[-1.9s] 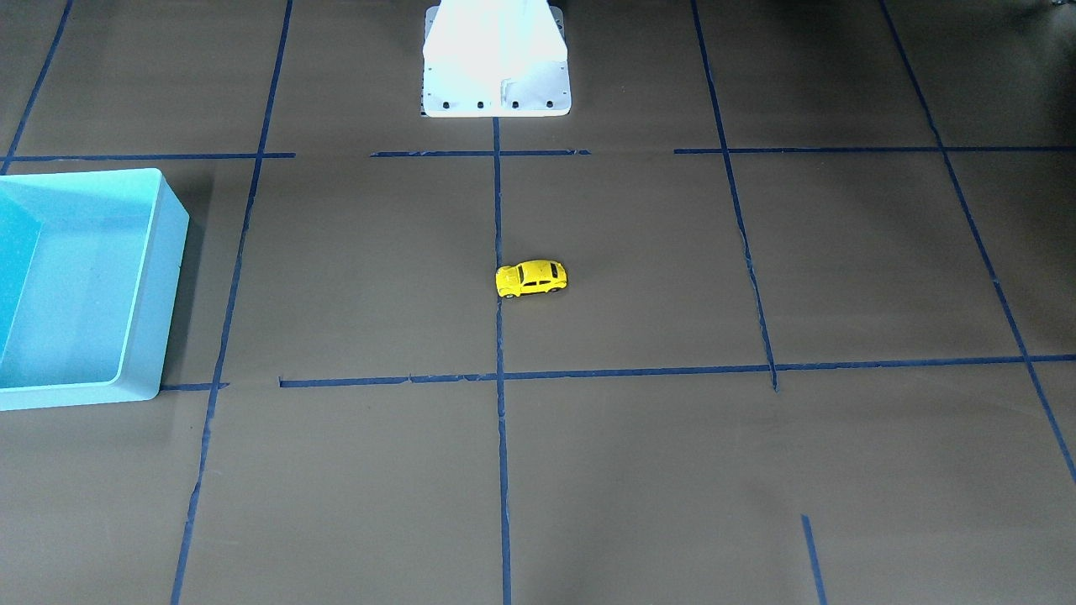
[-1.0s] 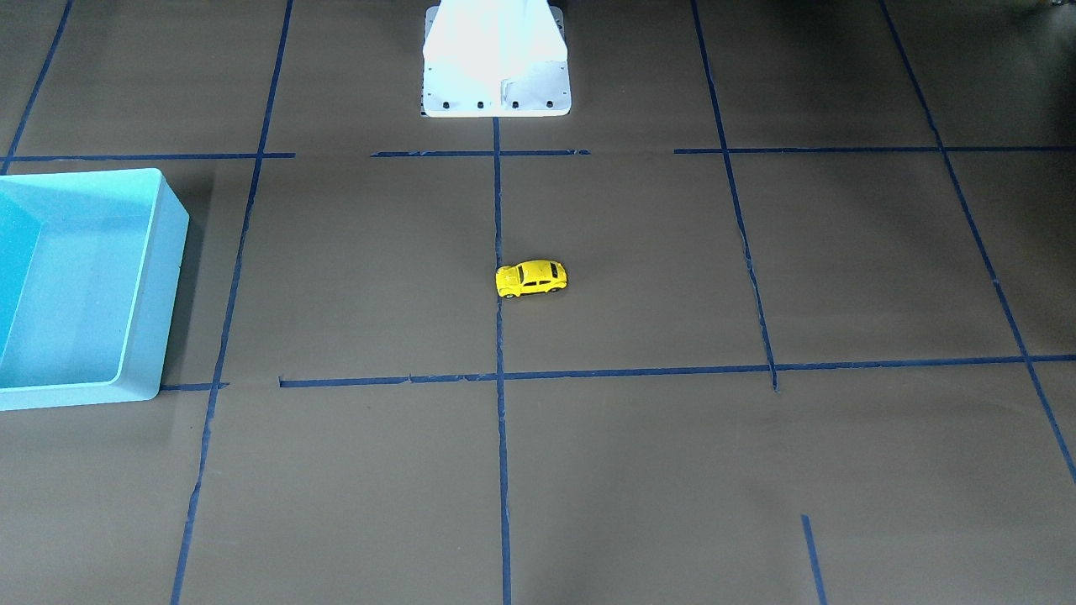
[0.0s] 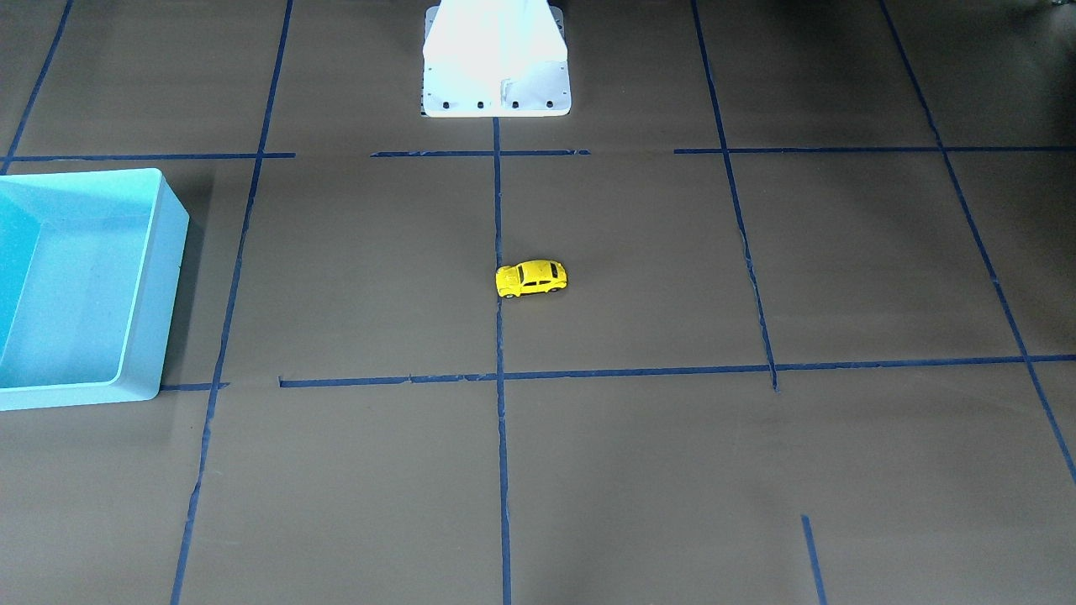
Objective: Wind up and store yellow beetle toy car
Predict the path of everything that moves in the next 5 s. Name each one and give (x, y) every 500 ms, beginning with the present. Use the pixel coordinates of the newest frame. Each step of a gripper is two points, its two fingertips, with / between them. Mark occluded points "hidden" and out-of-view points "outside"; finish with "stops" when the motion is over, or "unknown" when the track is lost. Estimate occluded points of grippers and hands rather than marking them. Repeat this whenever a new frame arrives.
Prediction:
robot's left gripper: outside outside outside/(1051, 231) (968, 270)/(903, 234) (796, 271)/(749, 223) (652, 253)/(621, 201) (533, 265)/(511, 210) (481, 271)/(479, 219) (502, 281)/(507, 229) (515, 298)/(520, 247) (515, 310)/(518, 259)

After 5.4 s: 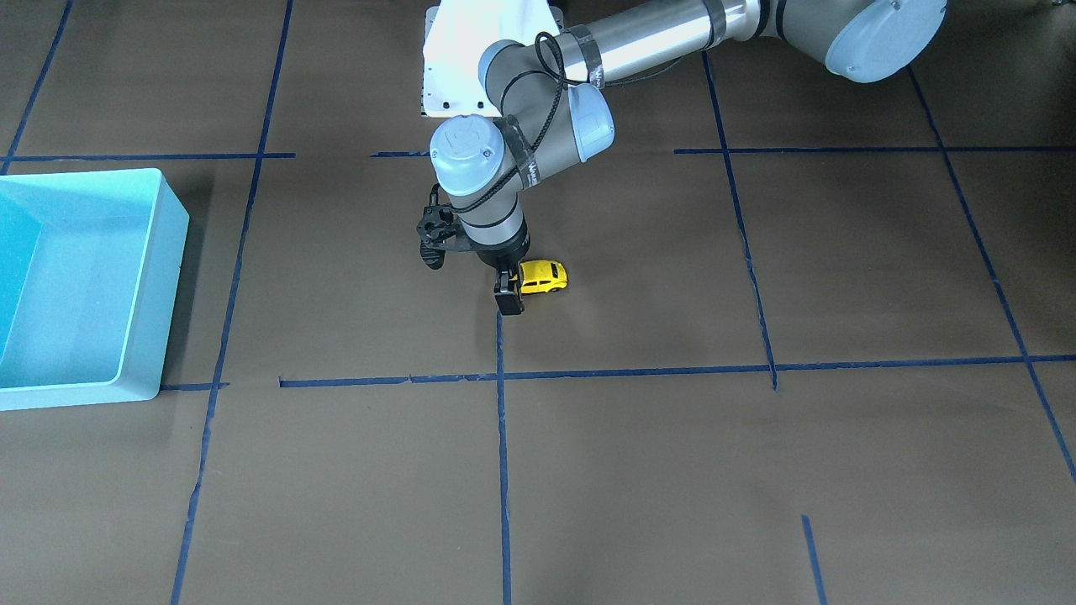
yellow beetle toy car: (531, 279) (528, 275) (509, 272) (491, 272) (480, 274) (472, 276) (476, 279) (480, 280) (485, 281) (494, 284) (504, 288)
robot's left gripper: (517, 310)/(518, 260) (515, 305)/(515, 259) (492, 290)/(493, 262) (460, 286)/(461, 258) (450, 286)/(452, 258) (453, 292)/(455, 264) (457, 295)/(461, 267) (460, 296)/(464, 268) (465, 297)/(468, 270) (470, 300)/(473, 272) (483, 305)/(486, 277)

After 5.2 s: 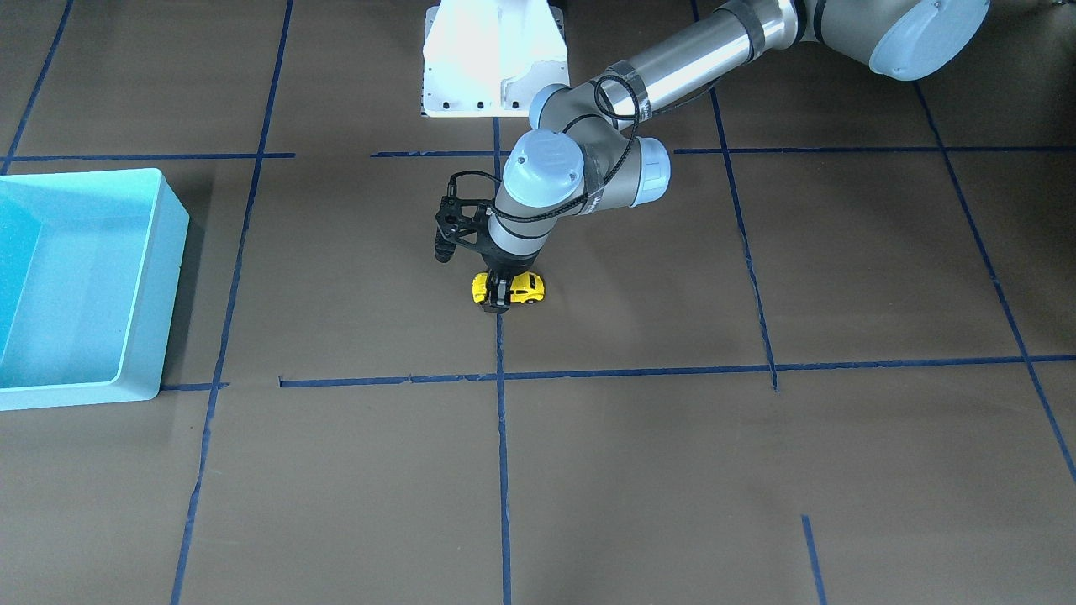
yellow beetle toy car: (508, 289) (518, 287) (525, 285) (536, 284) (551, 284) (570, 281) (585, 279) (596, 278) (607, 277) (553, 274) (472, 270)
robot's left gripper: (487, 307)/(490, 279) (497, 305)/(499, 277) (505, 303)/(507, 274) (516, 303)/(518, 274) (530, 303)/(532, 275) (548, 300)/(550, 272) (569, 298)/(570, 269) (581, 297)/(583, 269) (588, 295)/(590, 268) (594, 294)/(596, 266) (596, 301)/(600, 253)

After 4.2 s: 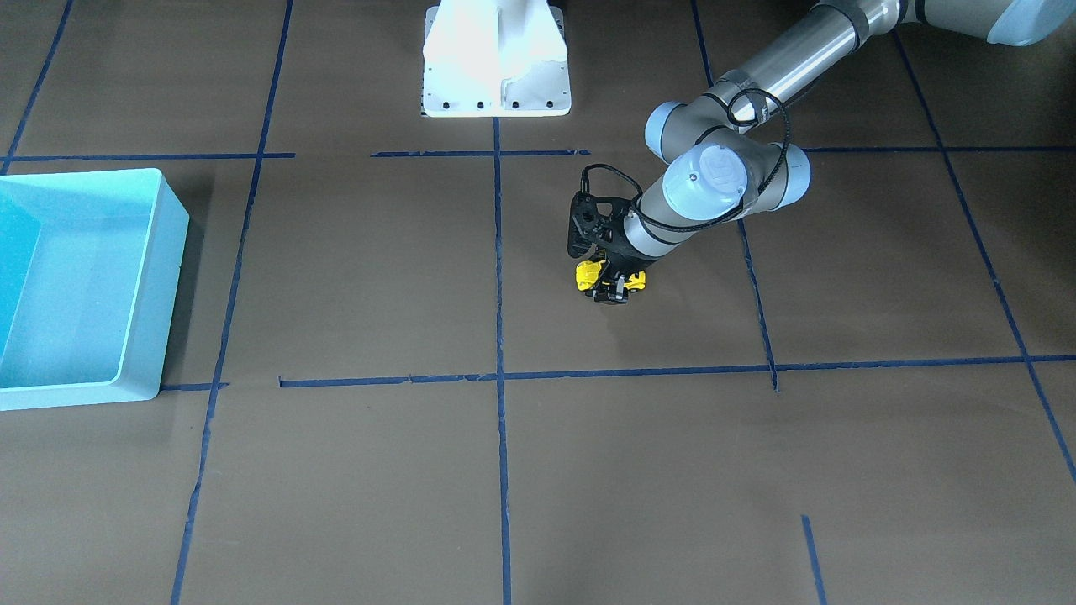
yellow beetle toy car: (610, 277) (529, 273) (448, 269) (363, 265) (268, 263) (220, 262) stops
robot's left gripper: (590, 295)/(592, 267) (595, 294)/(597, 265) (596, 301)/(600, 251) (596, 301)/(601, 252) (608, 312)/(612, 262) (678, 341)/(668, 286) (786, 360)/(751, 306) (929, 359)/(876, 314) outside/(1049, 290) outside outside
robot's right gripper: outside outside outside outside outside outside outside (93, 194)/(18, 237) (171, 178)/(117, 232) (227, 193)/(196, 248) (231, 203)/(213, 254)

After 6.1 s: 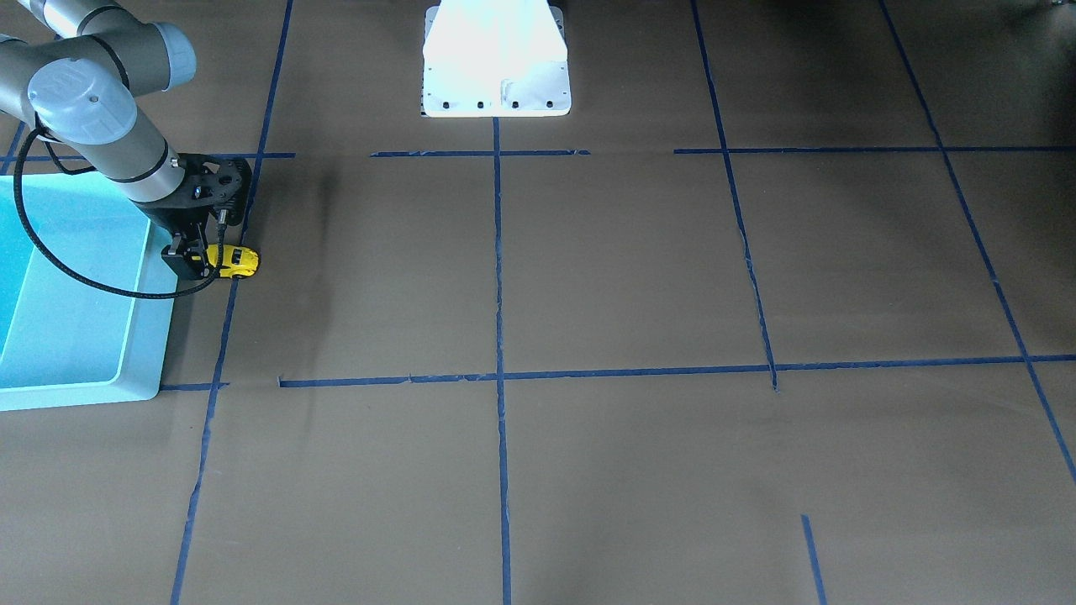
yellow beetle toy car: (220, 262) (220, 262) (219, 260) (215, 252) (212, 244) (190, 237) (71, 236) (50, 246) (58, 260) (68, 271) (80, 277)
robot's right gripper: (230, 221)/(218, 271) (233, 226)/(221, 275) (232, 228)/(221, 277) (238, 240)/(233, 265) (257, 226)/(251, 252) (196, 216)/(188, 244) (72, 216)/(62, 245) (42, 233)/(31, 262) (67, 255)/(57, 282) (86, 256)/(77, 282) (104, 266)/(96, 292)

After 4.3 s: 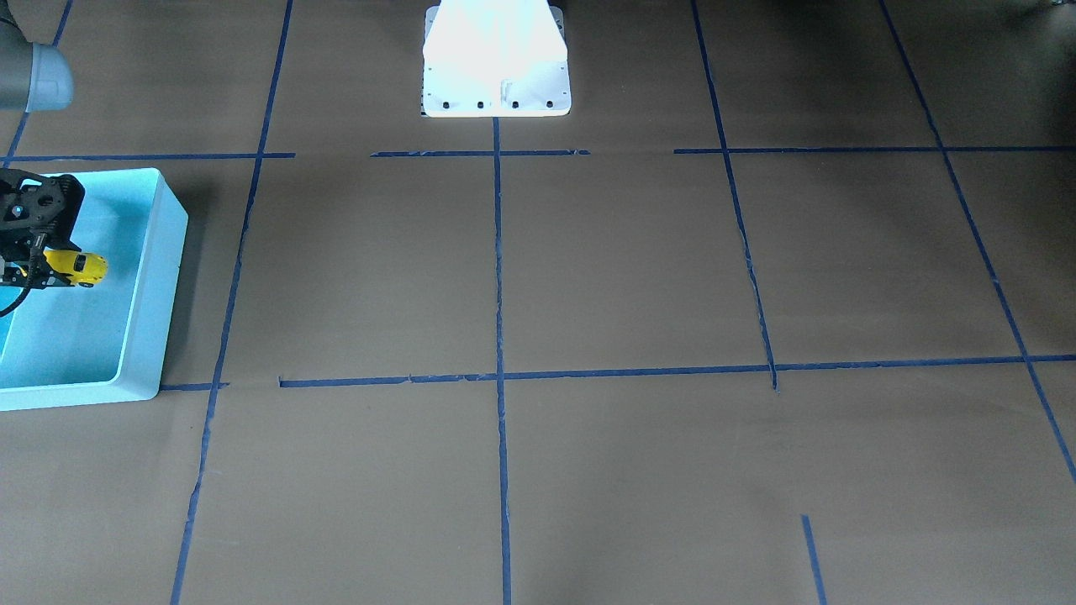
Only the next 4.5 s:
yellow beetle toy car: (64, 269) (75, 275) (87, 281) (96, 286) stops
robot's right gripper: (82, 254)/(73, 280) (96, 265)/(88, 291) (112, 267)/(104, 293) (113, 251)/(97, 303) (91, 230)/(68, 286) outside outside outside outside outside

